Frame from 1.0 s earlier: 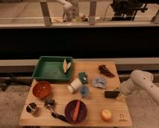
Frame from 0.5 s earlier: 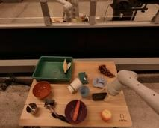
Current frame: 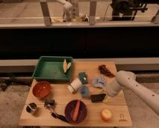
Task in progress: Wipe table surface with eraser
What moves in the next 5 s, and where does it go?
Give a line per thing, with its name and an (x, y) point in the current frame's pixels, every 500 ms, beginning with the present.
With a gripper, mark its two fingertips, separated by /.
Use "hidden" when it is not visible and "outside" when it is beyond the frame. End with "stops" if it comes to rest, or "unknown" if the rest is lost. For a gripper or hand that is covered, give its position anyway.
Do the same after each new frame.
black eraser: (98, 98) (111, 100) (113, 95) (108, 93) (104, 97) (107, 101) (114, 99) (110, 94) (104, 93) stops
robot's right gripper: (103, 98)/(103, 97) (117, 100)/(116, 99) (119, 95)/(119, 94) (110, 94)/(110, 93) (106, 97)/(106, 96) (112, 102)/(111, 101) (119, 99)/(118, 98) (112, 94)/(112, 93) (108, 93)/(107, 92) stops

